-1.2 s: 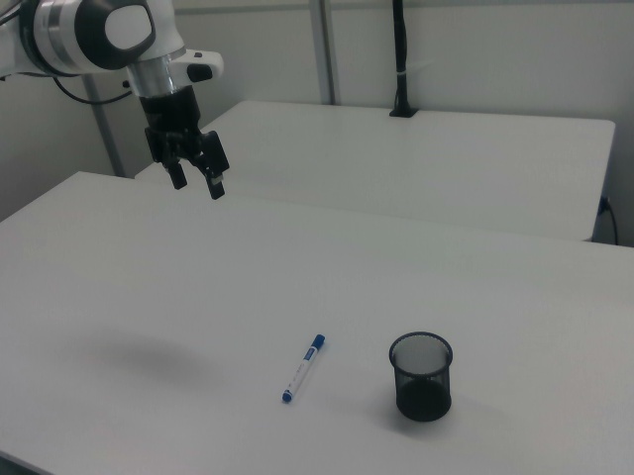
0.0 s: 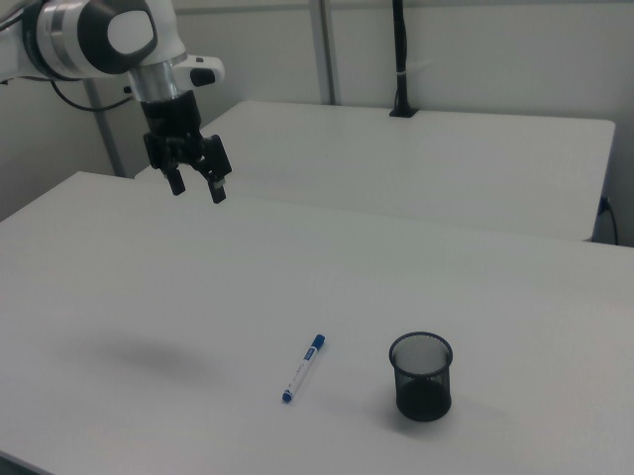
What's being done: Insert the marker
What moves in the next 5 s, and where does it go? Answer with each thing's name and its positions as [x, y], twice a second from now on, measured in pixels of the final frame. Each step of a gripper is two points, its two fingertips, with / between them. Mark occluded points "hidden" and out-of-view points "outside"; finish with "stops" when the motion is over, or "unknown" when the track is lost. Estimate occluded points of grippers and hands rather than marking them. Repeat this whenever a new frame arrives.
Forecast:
blue and white marker: [303, 368] [303, 368] [303, 368] [303, 368] [303, 368] [303, 368] [312, 356] [328, 333] [344, 311] [369, 309] [402, 324]
gripper: [220, 201]/[183, 194] [233, 224]/[195, 217] [260, 263]/[220, 255] [283, 301]/[244, 293] [300, 323]/[265, 316] [329, 343]/[297, 337] [323, 344]/[308, 342] [330, 333]/[321, 331] [358, 286]/[349, 284] [420, 252]/[410, 249] [461, 263]/[451, 260]

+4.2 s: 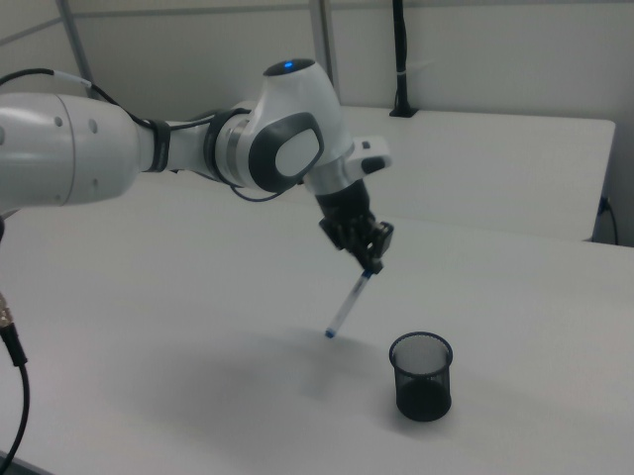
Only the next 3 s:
blue and white marker: [351, 301] [383, 316] [416, 331] [430, 348] [428, 366] stops
gripper: [379, 271]/[369, 269] [448, 250]/[438, 248] [461, 273]/[451, 270] [465, 286]/[435, 276] [375, 260]/[334, 252] [263, 217]/[224, 214] [226, 202]/[189, 195]

